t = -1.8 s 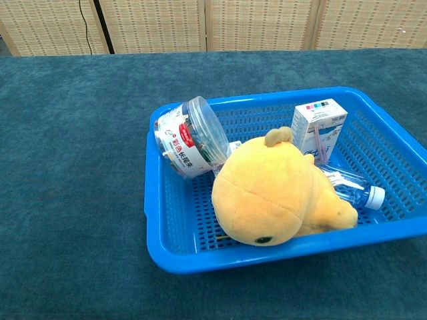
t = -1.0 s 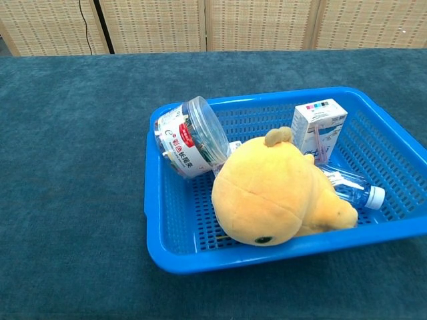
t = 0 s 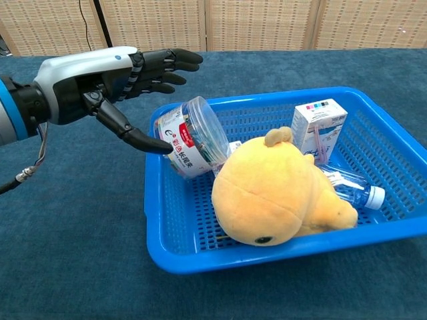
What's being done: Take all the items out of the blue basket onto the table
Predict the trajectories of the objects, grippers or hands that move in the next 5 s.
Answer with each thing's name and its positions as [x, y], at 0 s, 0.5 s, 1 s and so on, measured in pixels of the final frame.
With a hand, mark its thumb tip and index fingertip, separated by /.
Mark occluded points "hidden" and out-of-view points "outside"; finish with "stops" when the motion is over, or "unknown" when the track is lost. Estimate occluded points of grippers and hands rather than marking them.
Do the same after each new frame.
clear jar of binder clips: [193, 137] [193, 137] [193, 139] [193, 149] [194, 139] [170, 98] [112, 67] [92, 113] [110, 127] stops
left robot hand: [172, 149]/[202, 59] [189, 159]/[215, 71] [205, 167]/[226, 79] [216, 167]/[233, 73] [221, 154]/[228, 97] [198, 108]/[201, 72] [137, 73]/[142, 39] [98, 93]/[110, 46] [104, 111]/[146, 21] [145, 189]/[226, 72] [218, 213]/[298, 105]

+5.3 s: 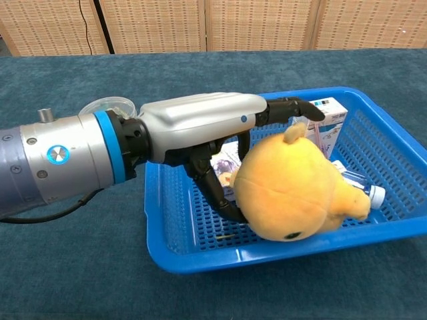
yellow plush dinosaur: [296, 187] [287, 105] [159, 5] [105, 60] [157, 84] [149, 87] stops
left robot hand: [250, 220]/[323, 118] [241, 123]/[288, 39] [115, 0]/[163, 0] [69, 50]/[113, 0] [101, 85]/[169, 3] [172, 147]/[246, 43] [189, 167]/[271, 84] [195, 178]/[276, 110] [198, 191]/[273, 135] [208, 200]/[283, 142] [228, 205]/[300, 141]

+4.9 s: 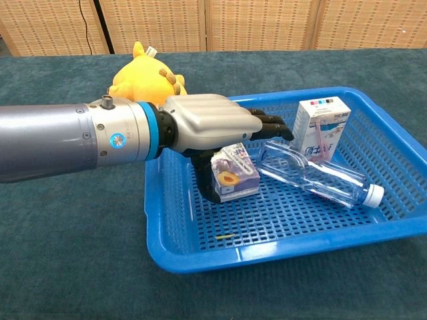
clear plastic bottle with white cap: [319, 174] [322, 181] [321, 190] [335, 163] [280, 45] [81, 53] [19, 145] [22, 187] stops
left robot hand: [219, 201]/[292, 139] [264, 217]/[332, 153] [285, 210]/[327, 170] [303, 184]/[335, 148] [247, 75]/[282, 31] [67, 83]/[97, 37] [0, 137]/[37, 88] [0, 130]/[39, 77] outside outside outside
right robot hand: outside outside outside outside outside outside outside outside outside [381, 138]/[316, 43] [330, 143]/[273, 77]

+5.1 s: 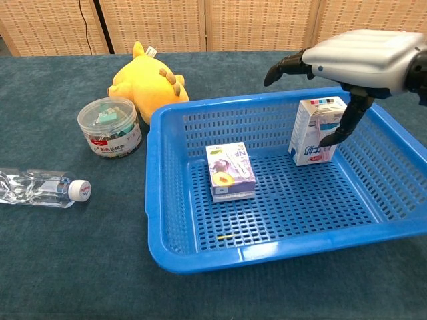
white milk carton: [319, 131] [319, 131] [320, 131] [324, 126] [333, 77] [358, 34] [387, 69] [367, 90] [366, 95] stops
right robot hand: [320, 144]/[265, 84] [336, 145]/[288, 93] [341, 150]/[296, 102] [337, 139]/[302, 98] [339, 80]/[314, 52] [364, 33]/[342, 12] [388, 69]/[372, 43] [391, 74]/[358, 25] outside outside outside

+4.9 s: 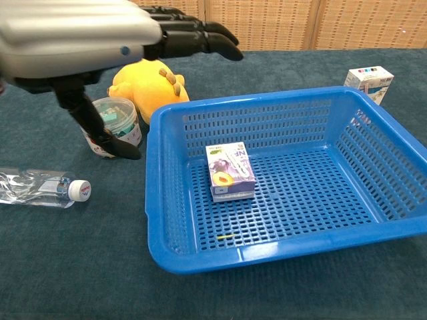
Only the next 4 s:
purple juice carton: [230, 172] [230, 172] [230, 172] [230, 172] [230, 172] [231, 174] [244, 79] [101, 47] [24, 104]
left robot hand: [140, 156]/[242, 57] [207, 151]/[310, 89] [195, 157]/[290, 113] [202, 168]/[291, 131] [205, 179]/[291, 152] [210, 187]/[261, 170] [225, 105]/[271, 71] [95, 75]/[125, 34] [23, 127]/[48, 91]

